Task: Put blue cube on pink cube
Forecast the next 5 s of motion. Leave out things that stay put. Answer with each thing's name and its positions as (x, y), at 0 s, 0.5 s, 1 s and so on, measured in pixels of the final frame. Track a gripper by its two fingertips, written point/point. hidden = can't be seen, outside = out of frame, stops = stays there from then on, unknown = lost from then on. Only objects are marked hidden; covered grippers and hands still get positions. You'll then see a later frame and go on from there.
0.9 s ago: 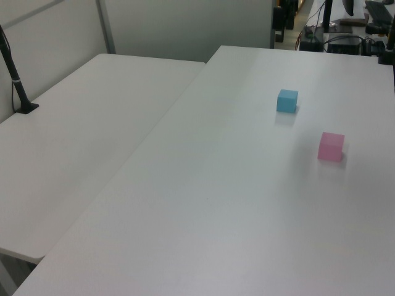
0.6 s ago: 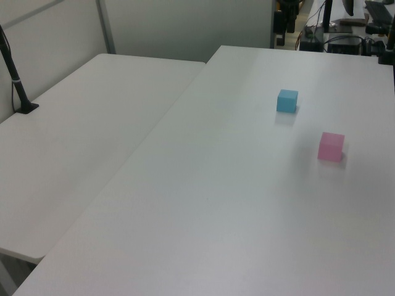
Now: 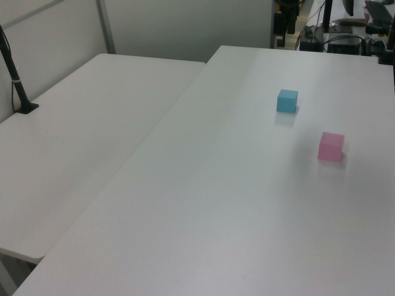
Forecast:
blue cube: (287, 101) (287, 101) (287, 101) (287, 101) (287, 101) (287, 101) (288, 96) (289, 72) (287, 45) (284, 52) (299, 64)
gripper: (291, 35)/(281, 48) (293, 36)/(286, 48) (295, 40)/(288, 52) (296, 70)/(290, 82) (294, 85)/(288, 98) (291, 92)/(286, 105) (289, 99)/(286, 107) (292, 70)/(289, 77) (290, 43)/(285, 50) (278, 50)/(273, 58) (302, 62)/(300, 70)

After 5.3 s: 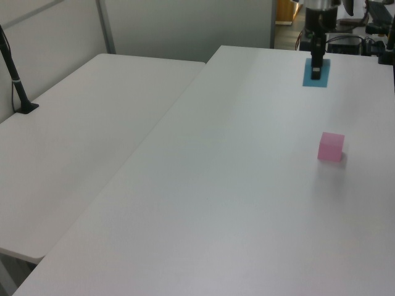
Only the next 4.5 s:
blue cube: (317, 73) (327, 100) (329, 122) (330, 125) (333, 127) (334, 130) stops
gripper: (316, 72)/(315, 80) (328, 98)/(326, 107) (331, 121)/(329, 132) (331, 120)/(328, 131) (334, 123)/(331, 134) (336, 123)/(333, 136) (337, 117)/(332, 135) (331, 71)/(324, 86) (294, 56)/(284, 70) (280, 46)/(268, 57)

